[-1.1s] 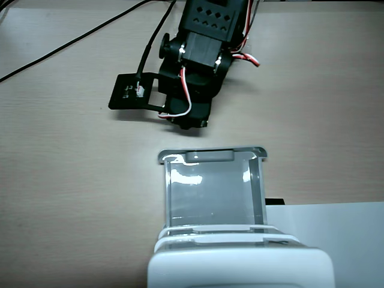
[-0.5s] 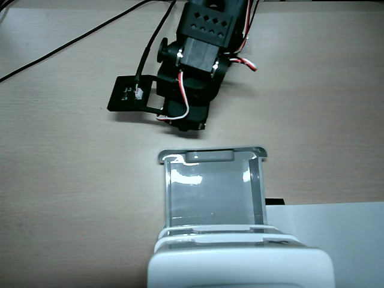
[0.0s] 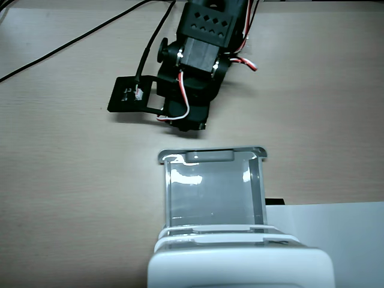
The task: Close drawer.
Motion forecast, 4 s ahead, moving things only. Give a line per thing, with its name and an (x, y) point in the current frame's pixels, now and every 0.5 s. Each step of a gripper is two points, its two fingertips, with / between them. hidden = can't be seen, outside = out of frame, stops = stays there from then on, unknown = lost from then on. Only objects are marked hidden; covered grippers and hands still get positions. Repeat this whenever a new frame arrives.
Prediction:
translucent gray drawer: (214, 191) (214, 191) (214, 191) (214, 197) (215, 230) (217, 255) (218, 262) stops
gripper: (184, 127)/(184, 127) (186, 126)/(186, 126) (206, 136)/(206, 136) (214, 149)/(214, 149) (209, 191)/(209, 191) (208, 215)/(208, 215) (202, 207)/(202, 207) (186, 160)/(186, 160) (173, 151)/(173, 151)

